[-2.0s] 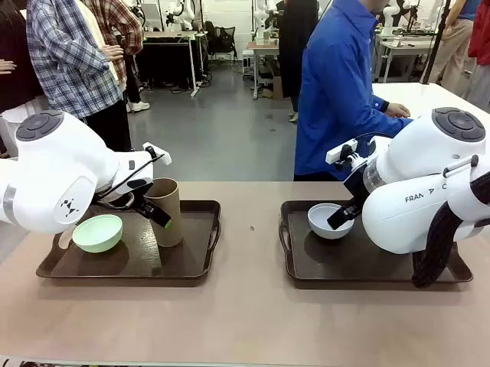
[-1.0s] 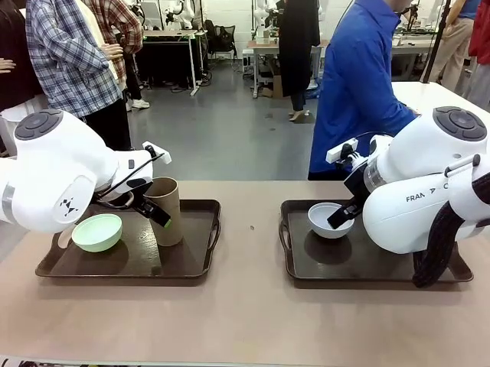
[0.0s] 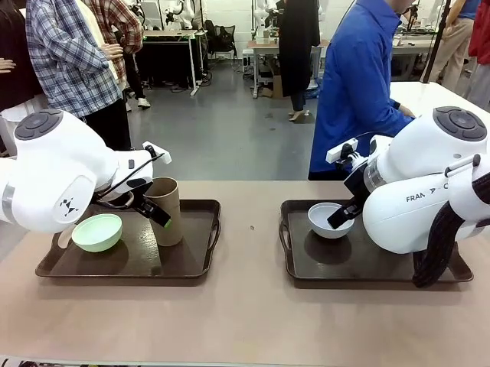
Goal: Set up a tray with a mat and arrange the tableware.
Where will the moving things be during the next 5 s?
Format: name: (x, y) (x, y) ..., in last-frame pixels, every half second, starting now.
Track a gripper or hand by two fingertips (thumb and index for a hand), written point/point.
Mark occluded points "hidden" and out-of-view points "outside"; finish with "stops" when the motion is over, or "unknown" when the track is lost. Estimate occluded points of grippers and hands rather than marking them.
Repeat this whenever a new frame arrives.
beige cloth mat: hidden hidden hidden hidden (366, 129) (302, 130) (241, 127) (203, 135) (182, 143) (165, 152) (149, 161)
hand on the left: outside outside outside outside (356, 120)/(352, 130) (292, 119)/(285, 126) (236, 115)/(231, 118) (199, 122)/(197, 125) (175, 131)/(171, 134) (154, 140)/(147, 144) (134, 149)/(123, 153)
hand on the right: (410, 116)/(416, 118) (409, 105)/(415, 106) (402, 109)/(408, 111) (394, 115)/(400, 120) (376, 121)/(382, 128) (319, 124)/(324, 131) (260, 124)/(258, 131) (214, 135)/(214, 142) (197, 143)/(199, 149) (188, 149)/(191, 156) (178, 155)/(184, 162)
robot's left gripper: (167, 224)/(143, 208) (151, 228)/(126, 209) (131, 233)/(103, 212) (119, 232)/(89, 212) (120, 211)/(92, 207) (91, 167)/(78, 186) (29, 157)/(32, 188) (14, 175)/(18, 206) (11, 174)/(15, 207) outside outside
robot's right gripper: (358, 207)/(332, 225) (363, 196)/(335, 214) (421, 231)/(384, 246) (448, 246)/(406, 258) (453, 237)/(416, 234) outside outside outside outside outside outside

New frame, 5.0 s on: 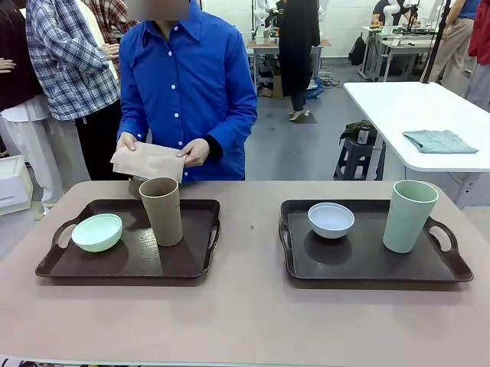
beige cloth mat: (149, 161) (145, 161) (142, 161) (144, 157) (149, 150) (154, 145) (158, 142) (167, 138) (173, 137) (170, 137) (164, 137)
hand on the left: (134, 149)/(123, 153) (130, 149)/(119, 153) (126, 149)/(115, 153) (131, 142)/(120, 146) (141, 131)/(132, 135) (153, 120)/(144, 124) (166, 109)/(161, 120) (178, 101)/(181, 116) (183, 105)/(188, 116) (167, 93)/(172, 101) (146, 76)/(150, 83)
hand on the right: (178, 155)/(184, 162) (175, 154)/(181, 161) (172, 152)/(177, 159) (169, 144)/(172, 152) (166, 131)/(164, 142) (164, 119)/(159, 133) (170, 114)/(168, 128) (187, 116)/(182, 125) (193, 115)/(189, 123) (193, 126)/(188, 134) (190, 141)/(185, 147)
robot's left gripper: outside outside outside outside outside outside outside outside (1, 193)/outside (39, 185)/outside (53, 187)/(10, 181)
robot's right gripper: outside outside outside outside outside (460, 166)/(461, 150) (300, 171)/(279, 177) (269, 177)/(247, 184) (269, 179)/(248, 186) (245, 186)/(228, 198) (196, 203)/(186, 219)

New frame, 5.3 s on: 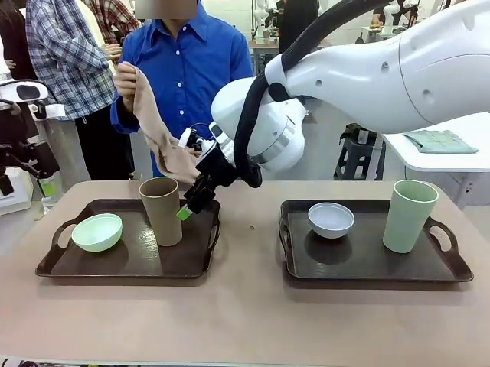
beige cloth mat: (161, 138) (156, 129) (162, 133) (162, 135) (169, 137) (174, 139) (177, 144) (178, 145) (178, 147) (178, 154) (178, 161)
hand on the left: (133, 67)/(137, 72) (130, 54)/(134, 58) (153, 63)/(159, 69) (145, 70)/(152, 77) (147, 87)/(132, 84) (159, 86)/(158, 91) (160, 89)/(165, 97) (161, 90)/(167, 99) (162, 92)/(168, 101) (162, 95)/(166, 108) (164, 105)/(169, 117)
hand on the right: (189, 150)/(184, 155) (185, 159)/(185, 167) (175, 94)/(166, 104) (177, 84)/(165, 89) (170, 78)/(167, 84) (168, 83)/(169, 88) (166, 88)/(169, 93) (167, 89)/(170, 94) (168, 90)/(172, 96) (168, 100)/(172, 106) (170, 108)/(175, 115)
robot's left gripper: (48, 195)/(9, 194) (67, 197)/(35, 199) (65, 197)/(32, 199) (70, 203)/(39, 200) (76, 212)/(46, 208) (84, 219)/(55, 215) (90, 225)/(62, 222) (99, 227)/(71, 225) (99, 235)/(78, 235) (97, 237)/(85, 236) (92, 236)/(90, 236)
robot's right gripper: (187, 200)/(180, 217) (189, 199)/(184, 216) (188, 200)/(183, 217) (186, 200)/(183, 218) (180, 206)/(177, 224) (177, 211)/(174, 230) (164, 214)/(162, 232) (158, 217)/(156, 235) (157, 219)/(156, 234) (155, 222)/(155, 232) (155, 225)/(154, 230)

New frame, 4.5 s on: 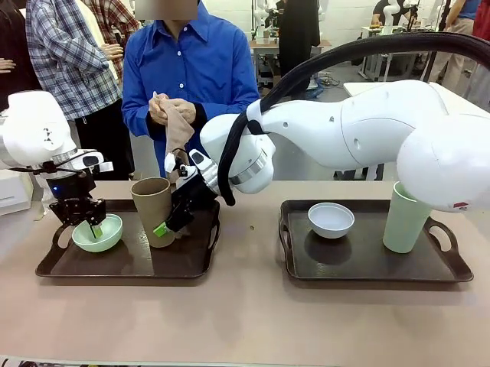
light green bowl: (97, 232) (104, 231) (104, 225) (98, 206) (85, 177) (81, 171) stops
tall brown cup: (155, 211) (155, 211) (155, 194) (151, 172) (143, 152) (143, 143) (142, 148) stops
beige cloth mat: (178, 154) (178, 161) (171, 152) (170, 141) (168, 132) (149, 150) (130, 199) (128, 221) (125, 244) (124, 257) (125, 256)
hand on the left: (162, 95)/(166, 108) (164, 105)/(169, 117) (148, 104)/(156, 118) (122, 92)/(131, 109) (88, 77)/(93, 93) (62, 104)/(63, 118) (47, 183)/(44, 193) (64, 188)/(59, 197) (81, 193)/(73, 201) (91, 196)/(82, 203) outside
hand on the right: (168, 100)/(172, 106) (170, 108)/(175, 115) (183, 110)/(184, 118) (193, 109)/(189, 119) outside outside (210, 203)/(202, 216) (212, 202)/(211, 210) (214, 200)/(219, 204) (222, 195)/(231, 198) (237, 187)/(246, 190)
robot's left gripper: (97, 237)/(85, 236) (92, 236)/(90, 236) (91, 234)/(90, 233) (83, 207)/(82, 207) (66, 176)/(64, 176) stops
robot's right gripper: (155, 222)/(155, 232) (155, 225)/(154, 230) (159, 210)/(158, 225) (155, 177)/(153, 195) (149, 159)/(146, 178) stops

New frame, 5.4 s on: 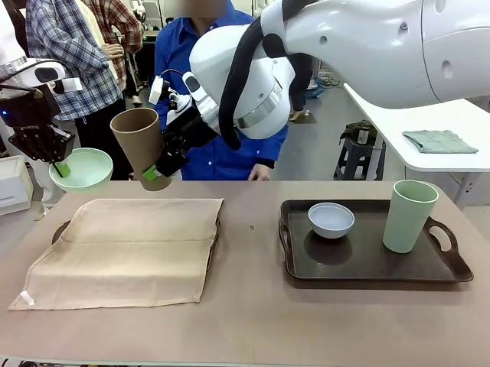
light green bowl: (81, 171) (81, 171) (81, 183) (86, 209) (92, 221) (101, 225) (110, 227) stops
tall brown cup: (142, 148) (143, 148) (149, 158) (161, 186) (165, 205) (168, 211) stops
hand on the left: outside outside outside (151, 173)/(148, 181) (175, 168)/(171, 178) (193, 167)/(193, 178) outside outside outside (410, 140)/(410, 148) (431, 140)/(433, 148)
robot's left gripper: (65, 175)/(63, 174) (65, 175)/(63, 174) (65, 187)/(64, 187) (72, 219)/(70, 219) (76, 226)/(74, 227) (88, 232)/(86, 232) (98, 233)/(96, 233) (112, 231)/(83, 234) (92, 231)/(67, 232) (79, 215)/(51, 214) (87, 195)/(60, 188)
robot's right gripper: (150, 157)/(146, 177) (150, 157)/(146, 177) (154, 166)/(150, 184) (166, 198)/(162, 213) (166, 212)/(162, 227) (171, 220)/(167, 235) (171, 220)/(167, 235) (177, 221)/(171, 238) (197, 218)/(189, 233) (231, 218)/(215, 228) (274, 181)/(245, 186)

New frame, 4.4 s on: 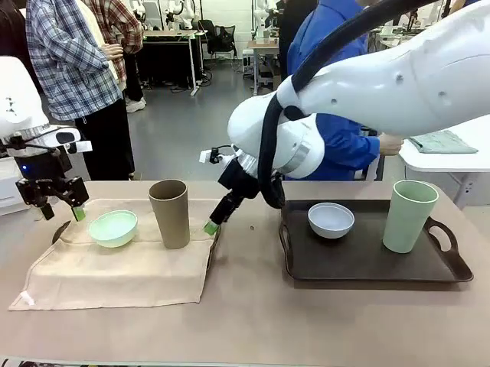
teal cloth mat: (439, 141) (441, 141) (442, 141) (435, 134) (423, 120) (411, 107) (395, 112) (363, 129) (340, 131) (328, 132) (333, 138)
hand on the left: (406, 140)/(405, 148) (427, 140)/(428, 148) (445, 141)/(448, 149) (439, 128)/(444, 136) (426, 107)/(432, 113) (414, 85)/(420, 91) (397, 85)/(402, 90) (368, 101)/(371, 106) (335, 105)/(337, 111) (312, 108)/(317, 115) (313, 116)/(321, 122)
hand on the right: outside outside outside outside outside outside (405, 89)/(412, 94) (377, 112)/(383, 116) (357, 114)/(357, 120) (348, 117)/(344, 122) (355, 125)/(349, 129)
robot's left gripper: (80, 220)/(52, 219) (85, 198)/(58, 192) (87, 164)/(58, 157) (85, 157)/(55, 150) (85, 158)/(56, 152) (85, 158)/(56, 152) (86, 160)/(60, 155) (74, 156)/(51, 159) (47, 113)/(31, 136) (37, 126)/(23, 157) (34, 131)/(18, 162)
robot's right gripper: (222, 221)/(208, 232) (264, 187)/(238, 192) (310, 167)/(273, 176) (311, 177)/(273, 184) (310, 171)/(272, 178) (310, 172)/(272, 179) (348, 166)/(307, 171) (459, 182)/(410, 174) outside/(480, 122) outside outside

